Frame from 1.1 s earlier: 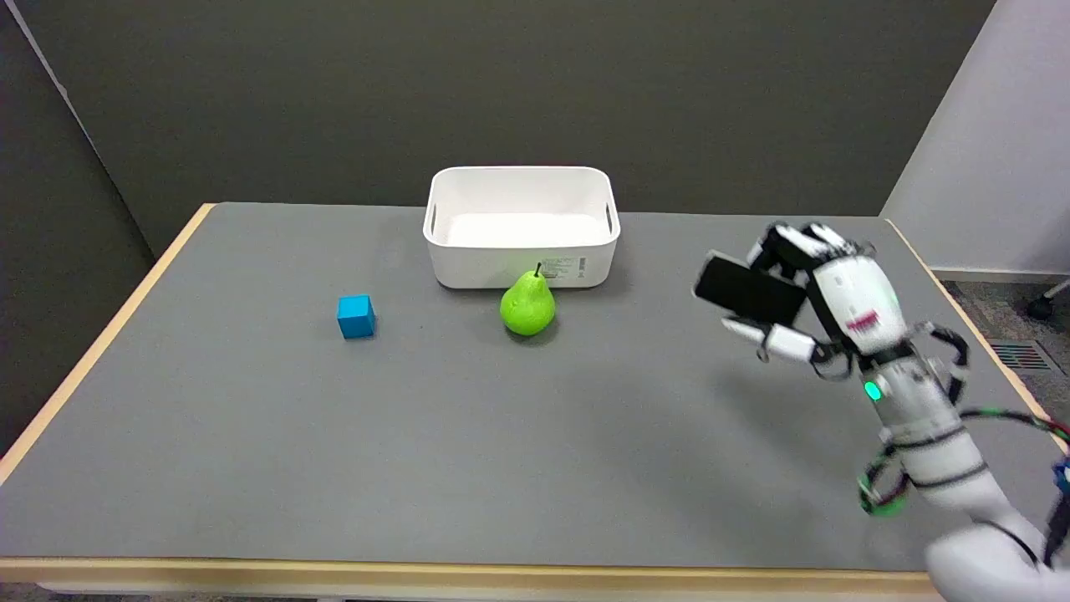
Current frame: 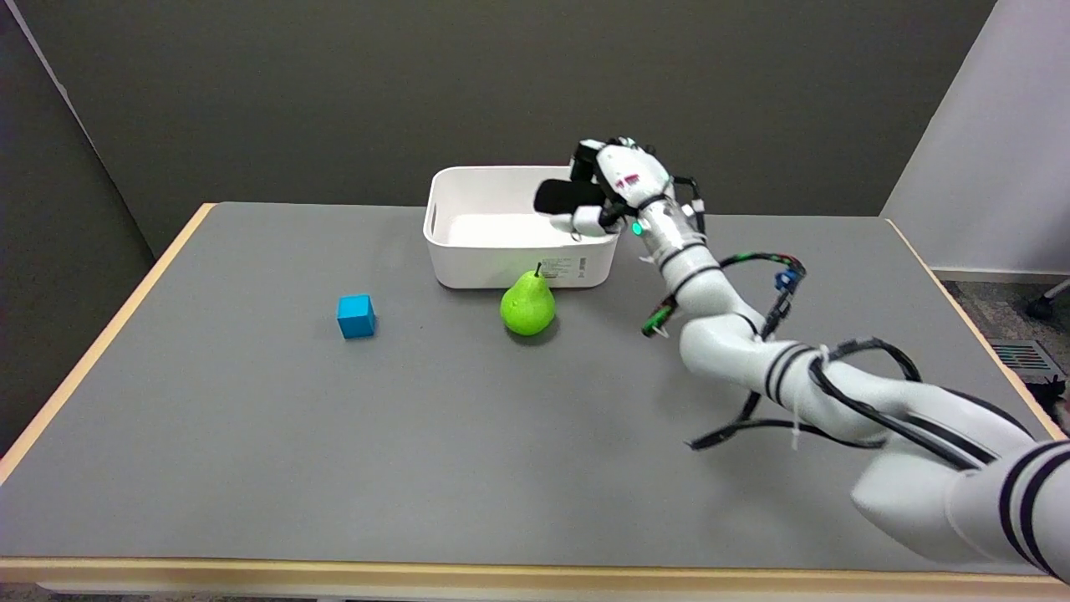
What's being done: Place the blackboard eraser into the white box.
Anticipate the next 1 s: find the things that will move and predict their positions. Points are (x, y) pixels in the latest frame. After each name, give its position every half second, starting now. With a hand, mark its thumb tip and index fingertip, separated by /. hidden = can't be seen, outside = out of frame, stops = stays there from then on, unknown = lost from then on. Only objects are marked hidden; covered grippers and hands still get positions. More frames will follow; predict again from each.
black blackboard eraser: (568, 197) (538, 217) (530, 246)
white five-fingered robot hand: (557, 219)/(573, 174) (519, 187)/(544, 129) (528, 158)/(559, 97)

